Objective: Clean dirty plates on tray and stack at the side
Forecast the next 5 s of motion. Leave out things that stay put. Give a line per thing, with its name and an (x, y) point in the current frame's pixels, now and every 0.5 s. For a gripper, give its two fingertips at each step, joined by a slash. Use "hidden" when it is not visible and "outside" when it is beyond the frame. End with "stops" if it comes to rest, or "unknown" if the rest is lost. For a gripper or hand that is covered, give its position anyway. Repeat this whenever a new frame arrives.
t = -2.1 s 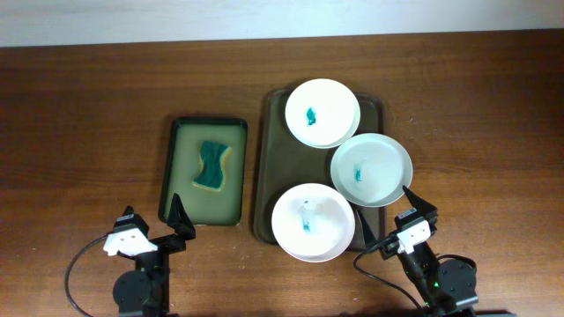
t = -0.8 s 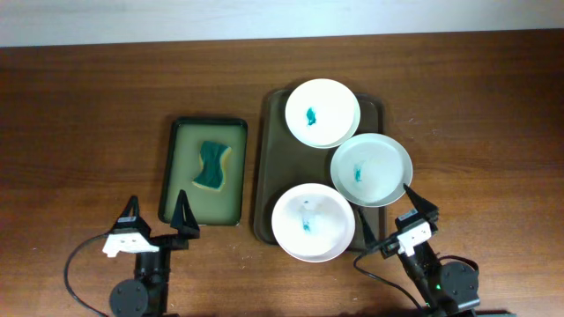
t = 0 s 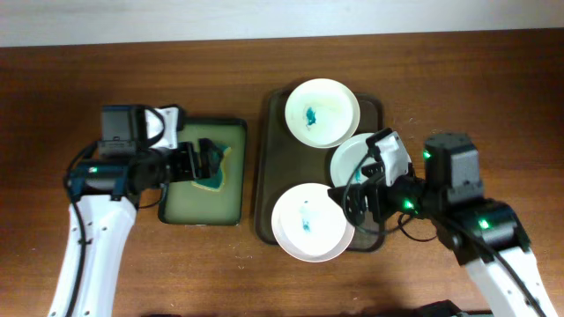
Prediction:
green and yellow sponge: (211, 166) (211, 167) (210, 163) (209, 158) (207, 153) (208, 152) (225, 145) (331, 174) (344, 177) (332, 168) (308, 160)
pale blue plate: (371, 170) (371, 170) (371, 170) (371, 170) (371, 170) (371, 170) (367, 170) (355, 177) (352, 176) (337, 165) (303, 149)
pinkish white plate: (313, 222) (313, 222) (313, 222) (313, 222) (313, 222) (313, 222) (311, 223) (299, 231) (297, 233) (290, 228) (277, 217)
cream white plate: (323, 113) (323, 113) (323, 113) (323, 113) (323, 113) (323, 113) (323, 113) (321, 112) (322, 109) (307, 100) (273, 85)
dark brown tray: (320, 169) (320, 169) (320, 169) (320, 169) (320, 169) (320, 169) (320, 169) (320, 169) (322, 168) (314, 160) (292, 146)
black basin of green water: (204, 171) (204, 171) (204, 171) (204, 171) (204, 171) (204, 171) (204, 171) (204, 171) (204, 171) (199, 171) (189, 173)
robot's left gripper: (181, 160)/(220, 154) (202, 165)/(223, 163) (201, 157)/(230, 156) (214, 167)/(214, 167) (211, 141)/(211, 141) (212, 140)/(212, 140) (220, 135)/(220, 135) (350, 164)/(350, 164) (318, 161)/(318, 161) (378, 184)/(378, 184) (313, 149)/(313, 149)
robot's right gripper: (331, 191)/(362, 171) (343, 183)/(370, 182) (343, 182)/(371, 181) (342, 182)/(373, 181) (341, 182)/(379, 181) (413, 158)/(437, 167) (405, 179)/(405, 179) (389, 184)/(389, 184) (382, 183)/(382, 183) (389, 184)/(389, 184) (380, 180)/(380, 180)

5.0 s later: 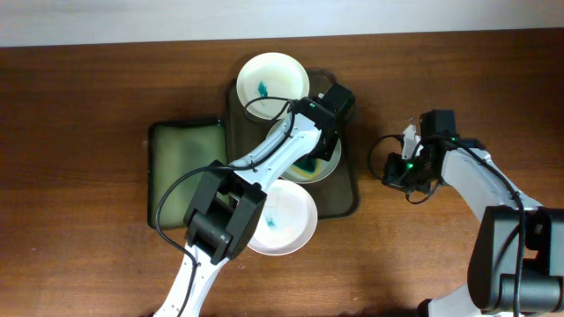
green and yellow sponge: (308, 160) (308, 165) (318, 172) (313, 167) (199, 142) (191, 171) (196, 175) stops
pale blue plate: (303, 149) (305, 152) (318, 165) (327, 169) (327, 169) (331, 163) (340, 150) (346, 144) (341, 141) (399, 156) (442, 169)
pinkish white plate: (277, 217) (276, 219) (281, 231) (293, 237) stops
cream white plate: (273, 85) (277, 87) (296, 96) (305, 100) stops
dark brown tray: (292, 146) (293, 149) (304, 161) (315, 166) stops
robot's left gripper: (312, 148)/(312, 148) (316, 153)/(316, 153) (326, 171)/(326, 171) (335, 158)/(335, 158) (206, 99)/(206, 99) (198, 169)/(198, 169) stops
robot's right gripper: (382, 181)/(382, 181) (352, 186)/(353, 186) (370, 217)/(371, 217) (379, 188)/(395, 189) (354, 173)/(364, 173) (368, 166)/(369, 166) (379, 152)/(379, 152) (381, 146)/(381, 146) (380, 142)/(380, 142) (443, 159)/(443, 159) (458, 185)/(471, 205)

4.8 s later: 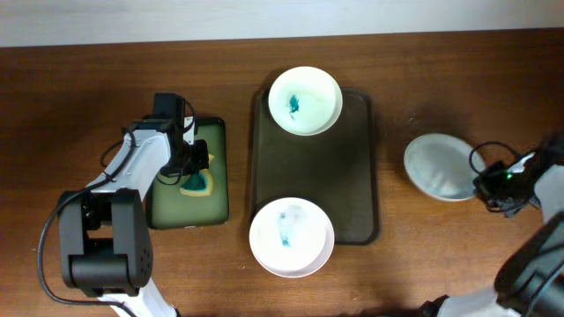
green and yellow sponge: (196, 176) (196, 176) (196, 176) (198, 177) (218, 170) (274, 172) (306, 185) (304, 179) (324, 191) (324, 203) (295, 184)
pinkish white plate: (292, 237) (291, 237) (298, 217) (305, 198) (304, 199) (308, 198) (314, 191) (313, 187) (316, 188) (314, 191) (309, 185)
robot's left gripper: (198, 168)/(198, 168) (198, 168)/(198, 168) (198, 168)/(198, 168) (198, 168)/(198, 168) (218, 159)/(218, 159) (274, 151)/(274, 151) (327, 181)/(327, 181) (317, 169)/(317, 169) (314, 187)/(314, 187) (319, 188)/(319, 188) (286, 170)/(286, 170)
robot's right gripper: (474, 192)/(474, 192) (391, 169)/(409, 175) (333, 224)/(335, 224) (336, 190)/(349, 188) (334, 194)/(346, 192) (346, 195)/(347, 195) (355, 191)/(355, 191) (353, 192)/(353, 192) (349, 193)/(349, 193) stops

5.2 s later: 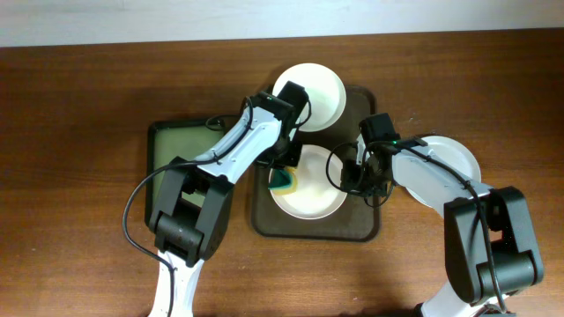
green and yellow sponge: (283, 175) (304, 171) (206, 140) (188, 176) (188, 179) (189, 183) stops
pinkish white plate: (308, 181) (317, 179) (315, 185) (319, 188) (324, 163) (320, 162) (326, 162) (368, 166) (411, 169) (440, 171) (440, 171)
robot's left gripper: (281, 166)/(281, 166) (331, 168)/(331, 168) (188, 130)/(188, 130) (186, 166)/(186, 166) (186, 168)/(186, 168) (190, 175)/(190, 175) stops
robot's right gripper: (346, 189)/(346, 189) (352, 189)/(352, 189) (351, 189)/(351, 189) (357, 180)/(357, 180) (357, 160)/(358, 160) (352, 160)/(352, 160) (352, 159)/(352, 159) (364, 152)/(364, 152) (433, 163)/(433, 163) (443, 157)/(454, 167) (336, 101)/(351, 101)

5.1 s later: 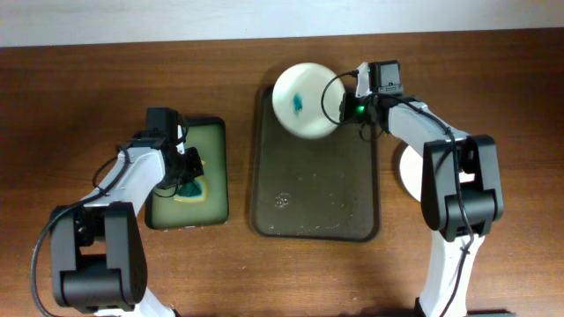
green and yellow sponge: (189, 183) (189, 183) (189, 183) (195, 176) (231, 167) (307, 175) (296, 173) (294, 175) (292, 176) (318, 182) (290, 167)
cream white plate: (308, 100) (317, 177) stops
robot's left gripper: (191, 175)/(191, 175) (191, 175)/(191, 175) (192, 175)/(192, 175) (192, 175)/(192, 175) (238, 149)/(238, 149) (316, 167)/(316, 167) (349, 177)/(349, 177) (295, 165)/(295, 165) (307, 182)/(307, 182) (345, 179)/(345, 179) (292, 155)/(292, 155)
robot's right gripper: (340, 108)/(341, 108) (348, 185)/(357, 190) (347, 168)/(356, 167) (356, 180)/(356, 180) stops

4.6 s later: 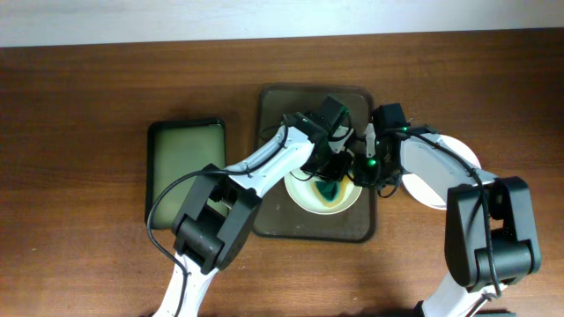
green and yellow sponge: (330, 185) (276, 163) (224, 170) (185, 175) stops
cream white plate: (323, 178) (319, 176) (324, 168) (325, 168) (323, 160) (329, 157) (330, 156) (355, 153) (406, 149) (454, 146) (446, 159)
robot's left gripper: (343, 178)/(343, 178) (282, 150)/(282, 150) (183, 171)/(191, 169) (157, 149)/(201, 137) stops
robot's right gripper: (359, 182)/(359, 182) (355, 181)/(355, 181) (355, 181)/(356, 181) (366, 159)/(366, 159) (353, 154)/(354, 154) (359, 152)/(359, 152) (363, 149)/(363, 149) (359, 146)/(359, 146) (369, 152)/(369, 152) (491, 174)/(492, 174) (407, 153)/(427, 156)

